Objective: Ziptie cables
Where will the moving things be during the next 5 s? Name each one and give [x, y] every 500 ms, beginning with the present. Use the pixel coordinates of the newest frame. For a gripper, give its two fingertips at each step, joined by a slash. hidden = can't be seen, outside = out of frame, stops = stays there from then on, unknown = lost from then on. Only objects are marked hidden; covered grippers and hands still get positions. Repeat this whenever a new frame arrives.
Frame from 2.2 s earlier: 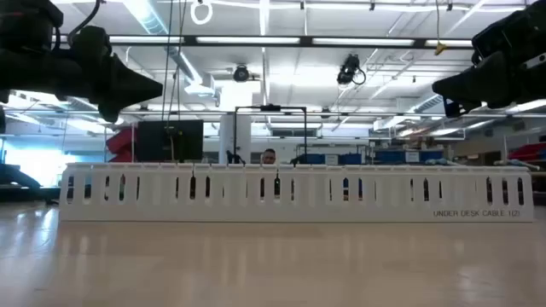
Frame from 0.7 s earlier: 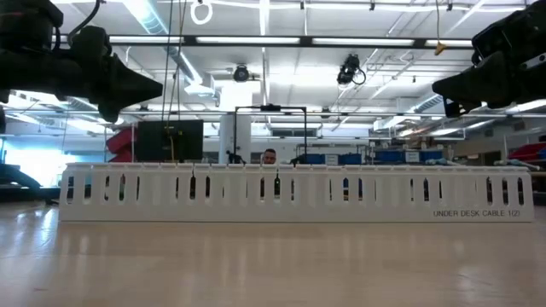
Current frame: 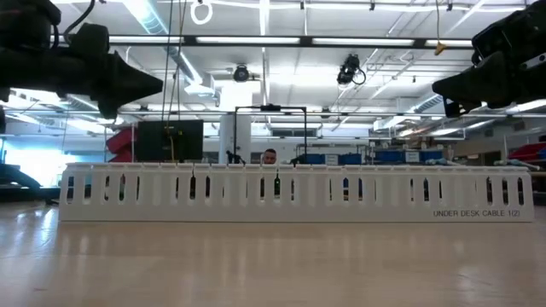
white slotted cable duct: [296, 194] [296, 194] [296, 194] [296, 194] [296, 194] [296, 194] [296, 194] [296, 194] [296, 194] [295, 194] [295, 170]
robot's left gripper: [164, 89]/[164, 84] [164, 84]/[164, 80] [158, 48]/[158, 42] [172, 16]/[173, 10] [197, 56]/[199, 52] [208, 63]/[207, 58] [210, 56]/[209, 50] stops
robot's right gripper: [434, 87]/[433, 87] [432, 77]/[431, 78] [426, 26]/[425, 26] [399, 25]/[399, 26] [363, 78]/[363, 78] [377, 93]/[373, 99] [394, 114]/[374, 127] [393, 154]/[376, 163] [405, 174]/[389, 179] [409, 184]/[400, 186] [400, 170]/[399, 171]

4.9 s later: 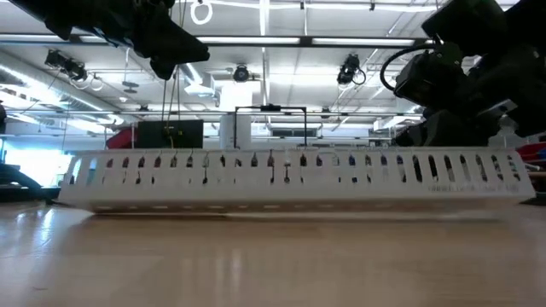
white slotted cable duct: [296, 180] [292, 133] [303, 138] [304, 158] [304, 178] [305, 188] stops
bundle of multicolored wires: hidden [324, 197] [324, 197] [324, 197] [324, 197] [324, 197] [324, 197] [324, 197] [324, 197] [317, 190] [303, 177]
robot's right gripper: [403, 180]/[402, 180] [377, 126]/[377, 126] [353, 127]/[353, 127] [353, 148]/[353, 148] [355, 174]/[355, 174] [357, 174]/[357, 174] [348, 119]/[344, 125] [378, 176]/[375, 175] [410, 195]/[409, 193] [425, 207]/[425, 207] [384, 150]/[384, 150]

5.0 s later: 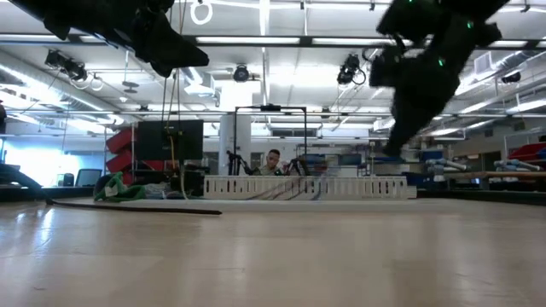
bundle of multicolored wires: [303, 177] [235, 117] [128, 107] [38, 162] [21, 136] [101, 164] [180, 191] [229, 192] [178, 107] [194, 110] [203, 112]
black zip tie: [136, 208] [134, 209] [129, 210] [85, 218] [68, 217] [83, 216] [99, 215] [119, 215] [149, 217] stops
robot's left gripper: [210, 62]/[208, 59] [207, 33]/[206, 28] [188, 25]/[186, 20] [184, 20]/[181, 14] [183, 15]/[180, 9] [182, 14]/[178, 9] [181, 13]/[177, 8] [182, 11]/[177, 5] [157, 76]/[153, 71] [118, 136]/[111, 132] [86, 171]/[74, 170]
robot's right gripper: [384, 150]/[384, 150] [302, 78]/[302, 78] outside outside outside [283, 74]/[283, 74] [428, 114]/[428, 114] [454, 111]/[454, 111] outside [397, 1]/[397, 1] [411, 10]/[411, 10]

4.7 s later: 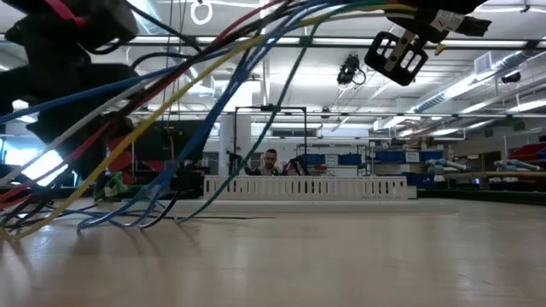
bundle of multicolored wires: [200, 111] [204, 113] [208, 115] [207, 113] [201, 111] [199, 111] [195, 115] [221, 130] [266, 146] [290, 160] [282, 152]
black zip tie: [151, 217] [151, 217] [151, 217] [151, 217] [155, 208] [194, 156] [270, 78] [317, 83] [375, 74] [384, 68] [411, 72]
robot's left gripper: [99, 178]/[91, 177] [77, 176]/[56, 175] [60, 196]/[31, 201] [60, 206]/[33, 212] [35, 215]/[32, 215] [117, 154]/[117, 154] [202, 95]/[202, 95] [240, 131]/[240, 131] [297, 125]/[297, 125] [314, 127]/[314, 127] [314, 139]/[314, 139]
robot's right gripper: [404, 7]/[404, 7] [412, 11]/[412, 12] [424, 19]/[424, 19] [424, 16]/[424, 16] outside outside outside outside [428, 15]/[428, 15] [430, 55]/[430, 55] [422, 19]/[422, 19]

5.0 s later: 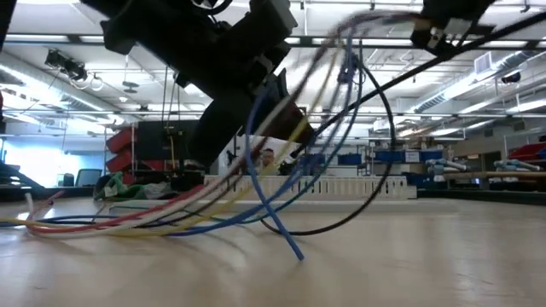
bundle of multicolored wires: [282, 152] [290, 149] [277, 149] [276, 158] [274, 167] [272, 176] [271, 174] [250, 158] [218, 132] [225, 130] [238, 131]
black zip tie: [411, 72] [367, 72] [333, 59] [305, 39] [277, 19] [247, 3] [206, 45] [200, 108] [239, 152] [270, 149] [300, 146]
robot's left gripper: [314, 139]/[314, 139] [278, 127]/[278, 127] [245, 106]/[245, 106] [224, 113]/[224, 113] [229, 39]/[229, 39] [232, 39]/[232, 39] [165, 33]/[165, 33] [127, 71]/[127, 71] [126, 88]/[126, 88] [134, 118]/[134, 118] [181, 143]/[181, 143]
robot's right gripper: [422, 19]/[422, 19] [469, 10]/[469, 10] [459, 11]/[459, 11] [457, 9]/[457, 9] [435, 67]/[435, 67] [393, 84]/[393, 84] [378, 78]/[378, 78] [450, 44]/[450, 44] outside outside outside

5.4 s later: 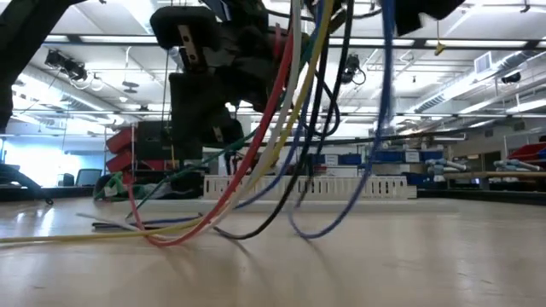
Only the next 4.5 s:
bundle of multicolored wires: [269, 145] [273, 145] [303, 162] [303, 166] [308, 172] [311, 181] [315, 186] [316, 189] [319, 193] [321, 194]
black zip tie: [324, 142] [299, 160] [277, 160] [277, 153] [280, 159] [282, 168] [285, 185] [291, 223] stops
robot's left gripper: [176, 145]/[176, 145] [157, 148]/[157, 148] [137, 139]/[137, 139] [140, 143]/[140, 143] [135, 143]/[135, 143] [128, 139]/[128, 139] [135, 148]/[130, 142] [158, 154]/[142, 141] [164, 67]/[154, 53] [98, 98]/[88, 86]
robot's right gripper: outside outside [338, 20]/[338, 20] [323, 79]/[323, 79] [329, 101]/[329, 101] [333, 118]/[333, 118] [335, 120]/[335, 120] [333, 123]/[333, 123] [341, 129]/[341, 129] [342, 127]/[342, 127]

